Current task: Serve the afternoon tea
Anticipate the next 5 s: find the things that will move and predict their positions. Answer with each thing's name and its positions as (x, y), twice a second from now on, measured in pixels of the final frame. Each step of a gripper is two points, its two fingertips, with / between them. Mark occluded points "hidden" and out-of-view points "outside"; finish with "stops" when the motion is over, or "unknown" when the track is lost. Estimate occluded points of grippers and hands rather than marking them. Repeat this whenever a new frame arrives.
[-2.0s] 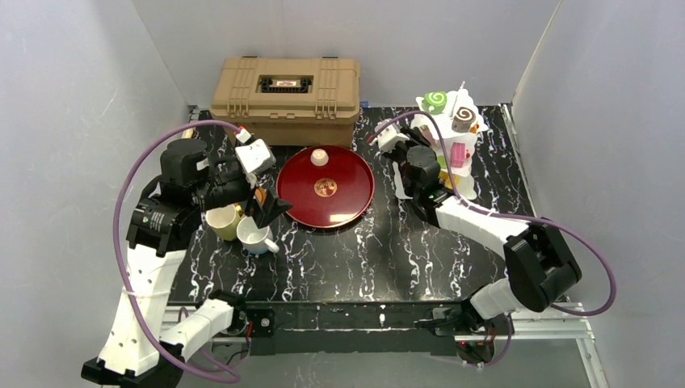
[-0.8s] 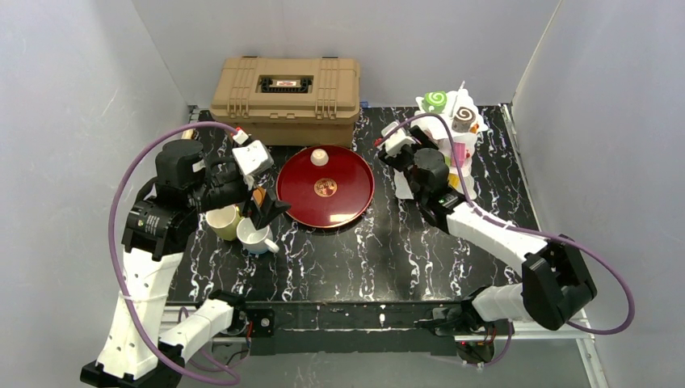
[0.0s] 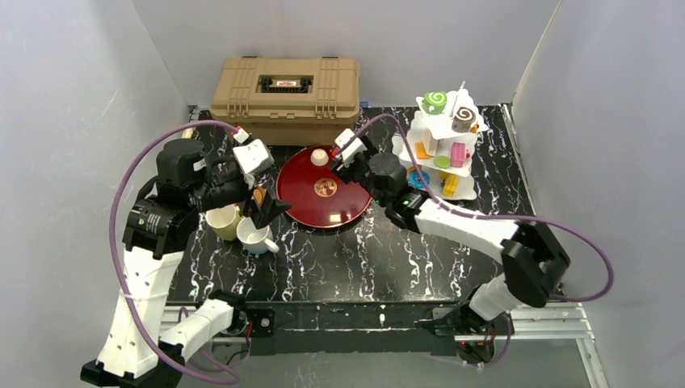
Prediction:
robot's right gripper: (336, 156)/(352, 141) (311, 158)/(328, 145) (308, 149)/(326, 139) (307, 147)/(324, 139) (309, 145)/(320, 139) (331, 142)/(342, 135) (379, 161)/(392, 156) (400, 164)/(412, 160) (397, 169)/(418, 163) (399, 168)/(411, 164) (369, 156)/(379, 151)

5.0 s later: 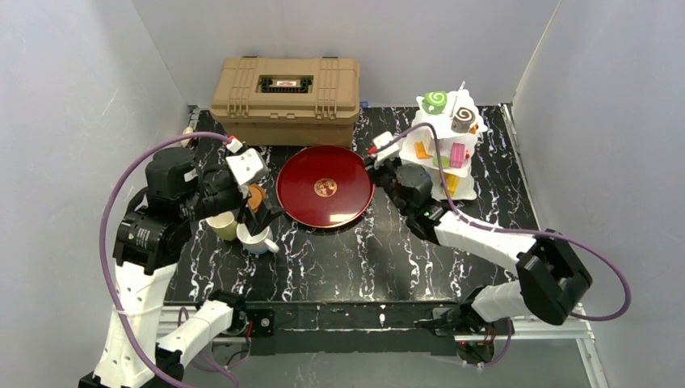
metal tongs: hidden (323, 156) (323, 193) stops
robot's left gripper: (266, 171)/(287, 208) (252, 157)/(280, 189) (249, 156)/(278, 186) (248, 156)/(278, 187) (242, 158)/(274, 186) (211, 143)/(246, 154) (186, 155)/(216, 159) (190, 175)/(216, 177) (204, 196)/(225, 199) (221, 189)/(239, 193) (229, 189)/(245, 192)
robot's right gripper: (366, 155)/(376, 149) (313, 147)/(322, 141) (311, 190)/(318, 183) (308, 200)/(324, 185) (307, 186)/(329, 167) (263, 180)/(284, 164) (244, 191)/(263, 175) (241, 201)/(260, 188) (241, 205)/(259, 192) (242, 207)/(262, 192) (245, 210)/(263, 193)

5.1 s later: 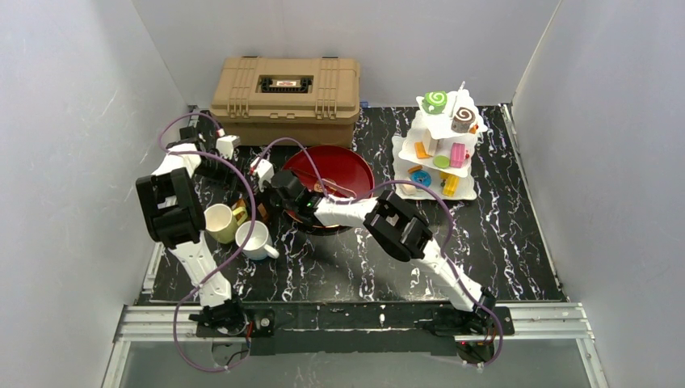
white mug: (255, 240) (253, 242) (252, 245) (252, 245) (252, 245) (252, 245) (252, 245) (252, 246) (252, 250) stops
plain wooden coaster: (250, 208) (250, 209) (250, 211) (251, 211) (255, 211) (255, 211) (255, 211) (255, 212) (255, 217) (268, 228) (293, 240)
ringed wooden coaster: (250, 209) (250, 210) (250, 212) (251, 212) (254, 213) (254, 213) (254, 213) (254, 214) (255, 218) (261, 224) (268, 227)
robot's left gripper: (230, 189)/(246, 192) (230, 190)/(246, 193) (229, 190)/(246, 192) (205, 151)/(224, 154) (207, 158)/(227, 161) (215, 187)/(231, 195) (218, 193)/(232, 204) (224, 197)/(238, 209) (235, 194)/(249, 206) (233, 184)/(248, 195) (231, 185)/(245, 196)
robot's right gripper: (245, 210)/(261, 192) (245, 217)/(256, 193) (246, 221)/(252, 201) (253, 210)/(257, 198) (255, 192)/(261, 176) (264, 209)/(275, 199) (266, 207)/(275, 205) (263, 213)/(272, 211) (262, 209)/(268, 209) (274, 208)/(274, 208) (276, 215)/(290, 213)

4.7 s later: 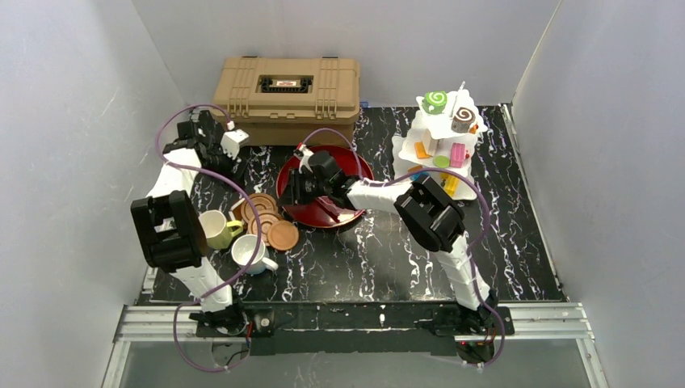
plain wooden coaster: (283, 235) (302, 245) (302, 246) (308, 247) (334, 248) (344, 247) (344, 247) (344, 247) (350, 249) (361, 252) (366, 254)
robot's left gripper: (229, 176)/(245, 187) (231, 185)/(245, 197) (219, 172)/(235, 181) (221, 175)/(237, 183) (221, 173)/(237, 181) (221, 173)/(237, 181) (220, 173)/(236, 182) (218, 174)/(235, 182) stops
robot's right gripper: (276, 203)/(281, 203) (283, 225)/(297, 220) (283, 244)/(292, 233) (307, 249)/(315, 240) (355, 246)/(364, 238) (320, 228)/(323, 226) (313, 245)/(315, 243) (317, 233)/(320, 231) (335, 245)/(339, 243) (317, 220)/(329, 212) (271, 234)/(278, 226)

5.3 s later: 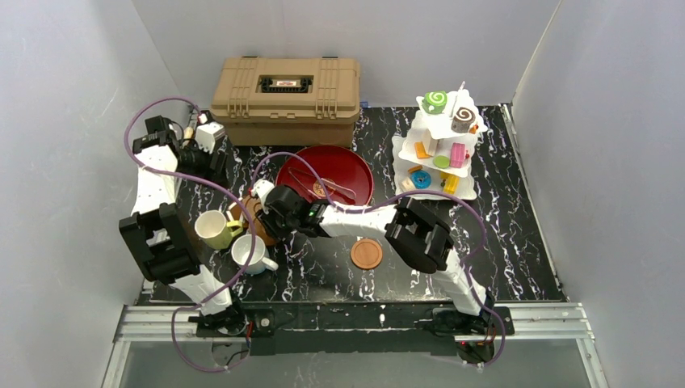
white mug: (252, 254) (252, 254) (252, 254) (252, 254) (252, 254) (252, 254) (252, 254) (252, 254) (253, 255) (256, 258) (289, 239)
ringed wooden coaster: (268, 227) (275, 232) (283, 237) (298, 245) (315, 252) stops
robot's left gripper: (211, 177)/(228, 185) (210, 177)/(227, 186) (210, 177)/(227, 185) (211, 177)/(228, 185) (210, 177)/(228, 186) (188, 168)/(218, 179) (183, 181)/(214, 186) (179, 189)/(210, 190) stops
robot's right gripper: (267, 233)/(273, 226) (267, 234)/(267, 234) (279, 238)/(279, 238) (308, 250)/(308, 250) (321, 250)/(324, 248) (294, 238)/(314, 217) (276, 288)/(288, 261) (263, 277)/(273, 256) (265, 268)/(266, 263) (273, 265)/(274, 260) (306, 249)/(308, 244)

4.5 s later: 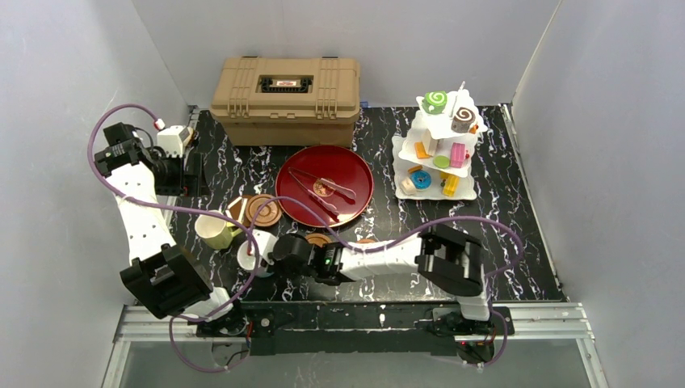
white mug: (256, 258) (292, 238) (345, 229) (362, 234) (366, 236) (367, 238) (369, 240) (371, 244) stops
robot's left gripper: (180, 191)/(210, 192) (180, 191)/(209, 192) (181, 190)/(210, 191) (182, 189)/(210, 190) (182, 188)/(210, 189) (182, 188)/(210, 189) (182, 188)/(210, 189) (182, 188)/(210, 189) (180, 187)/(210, 188) (178, 180)/(207, 179) (173, 183)/(202, 180)
robot's right gripper: (273, 264)/(275, 259) (308, 248)/(311, 243) (361, 241)/(365, 238) (375, 248)/(379, 245) (376, 250)/(380, 247) (375, 252)/(379, 249) (376, 258)/(380, 254) (379, 259)/(383, 256) (368, 262)/(393, 244) (300, 240)/(322, 215) (246, 235)/(250, 212)

